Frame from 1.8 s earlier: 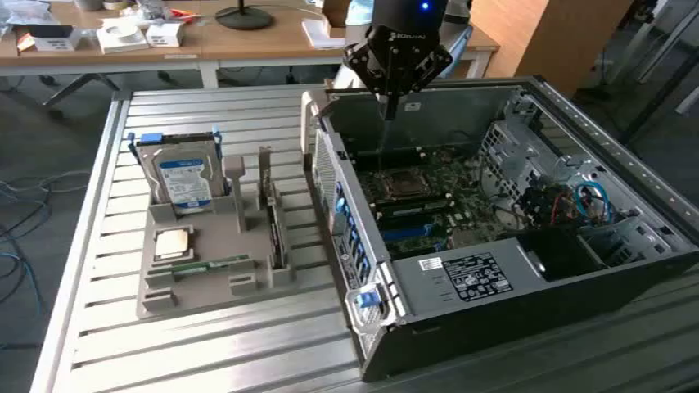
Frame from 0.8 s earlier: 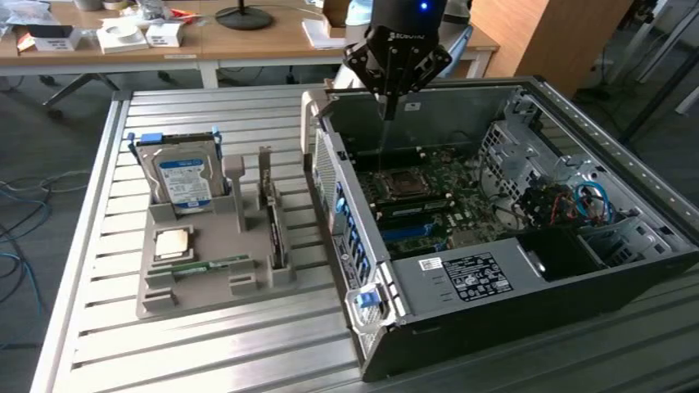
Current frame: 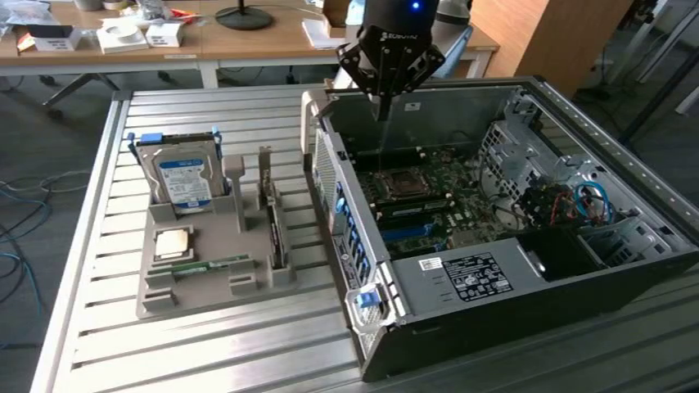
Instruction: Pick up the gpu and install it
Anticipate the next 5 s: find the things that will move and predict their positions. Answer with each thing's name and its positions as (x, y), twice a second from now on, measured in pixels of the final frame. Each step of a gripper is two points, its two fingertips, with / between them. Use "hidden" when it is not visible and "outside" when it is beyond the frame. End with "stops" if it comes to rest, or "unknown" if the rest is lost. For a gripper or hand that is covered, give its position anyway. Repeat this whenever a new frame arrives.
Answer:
gripper: (380, 116)/(380, 116) (373, 117)/(373, 117) (365, 117)/(365, 117) (357, 118)/(357, 118) (350, 119)/(350, 119) (343, 120)/(343, 120) (337, 120)/(336, 120) (330, 121)/(329, 121) (323, 122)/(323, 122) (316, 122)/(316, 122) (309, 123)/(309, 123)

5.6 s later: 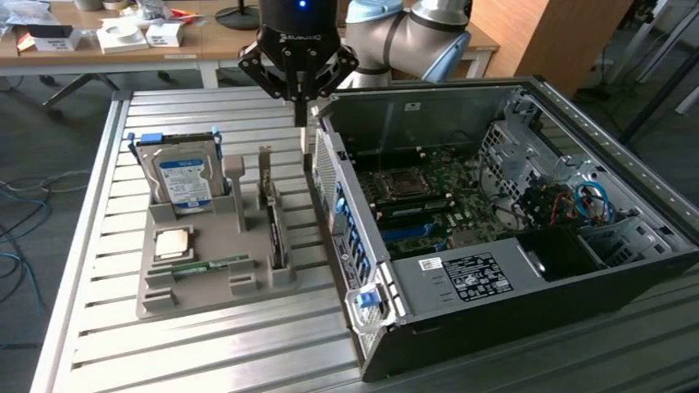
gripper: (301, 124)/(301, 124) (292, 125)/(292, 125) (283, 126)/(282, 126) (274, 127)/(273, 127) (267, 127)/(267, 127) (266, 128)/(266, 128) (267, 129)/(266, 129) (268, 133)/(267, 133) (269, 138)/(268, 138) (270, 143)/(269, 143) (270, 147)/(269, 147)

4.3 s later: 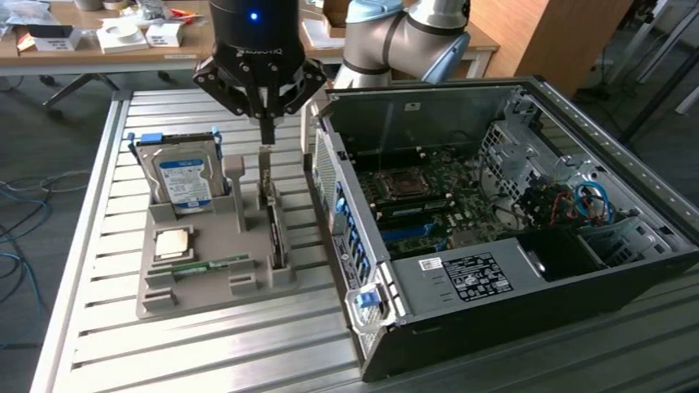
gripper: (269, 141)/(269, 141) (270, 146)/(269, 146) (269, 149)/(269, 149) (268, 149)/(267, 149) (268, 149)/(267, 149) (268, 149)/(267, 149) (268, 149)/(267, 149) (274, 149)/(261, 149) (281, 148)/(253, 149) stops

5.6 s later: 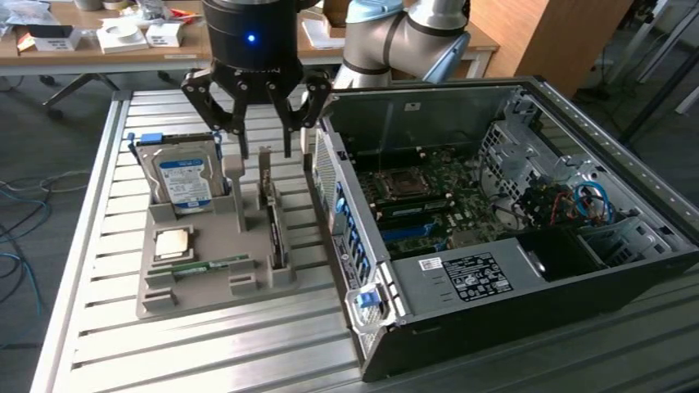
gripper: (287, 154)/(249, 156) (287, 160)/(249, 161) (287, 165)/(250, 167) (287, 171)/(251, 173) (287, 175)/(252, 177) (288, 180)/(252, 182) (288, 184)/(253, 186) (288, 189)/(253, 191) (288, 193)/(254, 195) (288, 196)/(254, 198) (288, 199)/(255, 201)

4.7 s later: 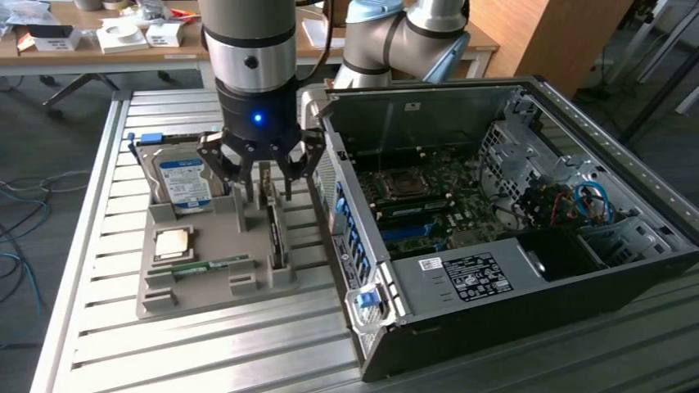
gripper: (288, 197)/(255, 199) (288, 200)/(255, 202) (289, 203)/(255, 205) (289, 206)/(256, 208) (289, 209)/(256, 212) (289, 212)/(257, 215) (289, 215)/(257, 217) (289, 217)/(257, 220) (289, 220)/(258, 223) stops

